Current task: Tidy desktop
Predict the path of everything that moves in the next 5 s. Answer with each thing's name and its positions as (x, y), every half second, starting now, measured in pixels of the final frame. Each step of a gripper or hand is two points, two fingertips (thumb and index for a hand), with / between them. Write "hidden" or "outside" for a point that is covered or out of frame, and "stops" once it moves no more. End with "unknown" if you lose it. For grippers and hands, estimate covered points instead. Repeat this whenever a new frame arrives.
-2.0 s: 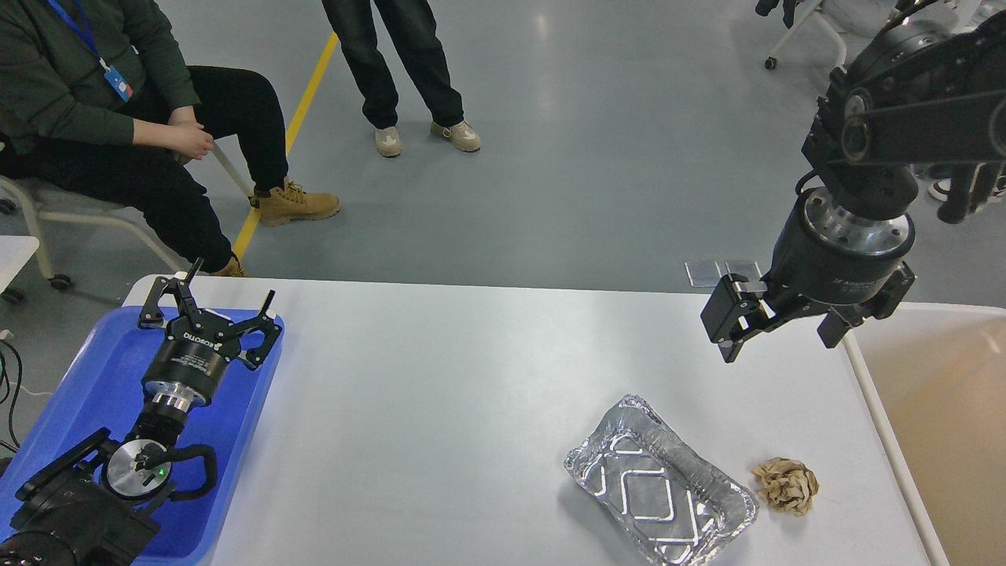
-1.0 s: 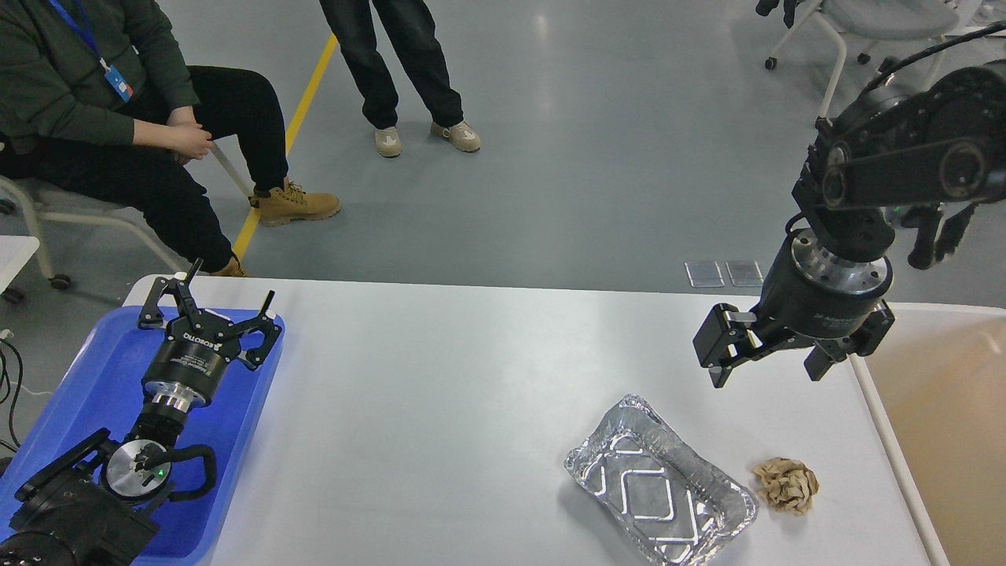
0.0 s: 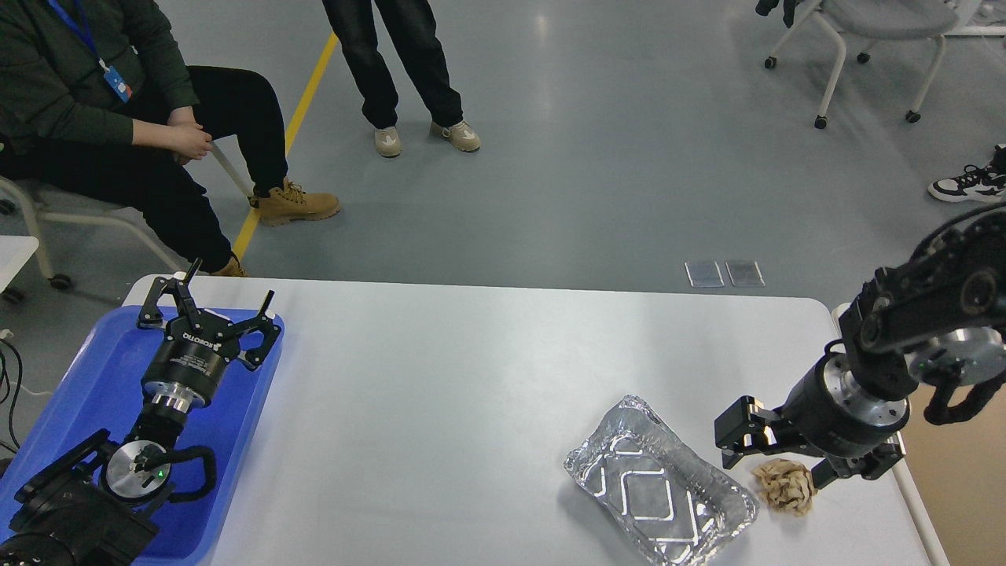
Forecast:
aluminum foil tray: (657, 484) (657, 484) (657, 484) (657, 484) (647, 495) (637, 506) (682, 447) (734, 399) (783, 358) (851, 214) (971, 94)
robot's right gripper: (720, 443)/(799, 463) (696, 489)/(769, 512) (683, 505)/(748, 528) (704, 524)/(721, 530) (709, 526)/(709, 526) (709, 516)/(709, 516) (751, 448)/(751, 448) (825, 385)/(825, 385) (873, 342)/(873, 342) (930, 213)/(930, 213) outside

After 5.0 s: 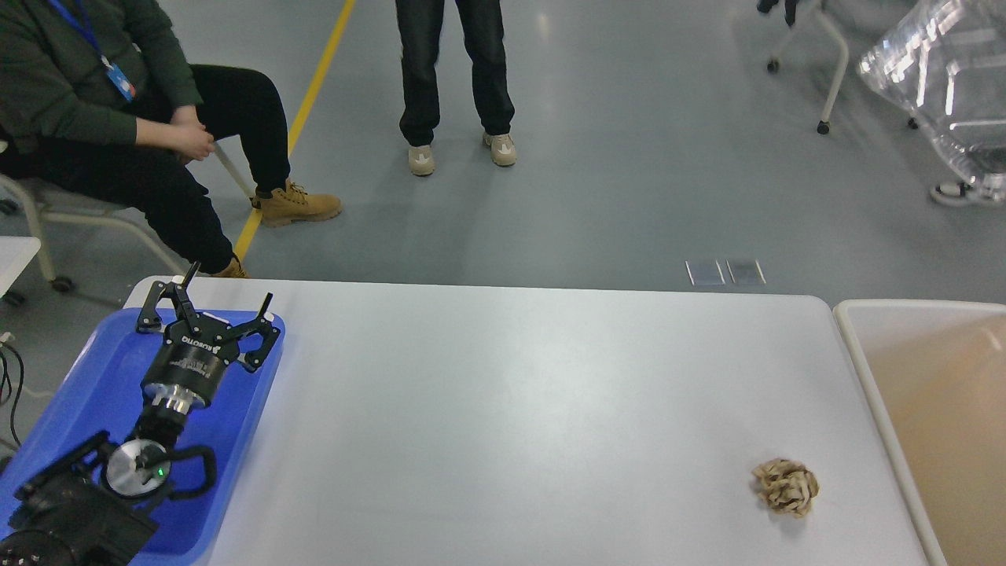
aluminum foil tray: (971, 94) hidden hidden (1000, 401) (953, 438) hidden hidden hidden hidden hidden hidden
hand on the right: (178, 134)/(189, 154) (174, 135)/(186, 156) (176, 135)/(187, 156) (176, 135)/(187, 156) (176, 135)/(187, 156) (176, 135)/(187, 156) (176, 135)/(187, 156) (176, 135)/(187, 156) (187, 119)/(199, 136) (198, 103)/(211, 115) (215, 78)/(226, 91)
robot's right gripper: outside outside outside outside outside outside outside outside (1001, 265)/outside (921, 244)/(983, 292) (814, 253)/(888, 282)

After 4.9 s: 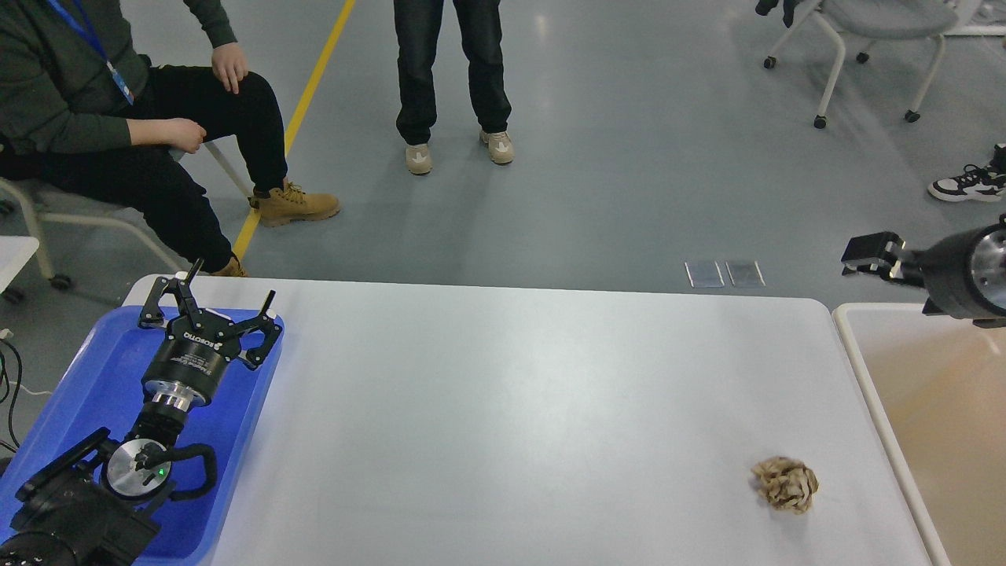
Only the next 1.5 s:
hand on the left: (196, 123)/(204, 134) (196, 114)/(214, 134) (196, 105)/(223, 134) (198, 104)/(226, 134)
robot's right gripper: (838, 251)/(910, 285) (728, 291)/(810, 293) (655, 369)/(738, 351) (666, 383)/(751, 369)

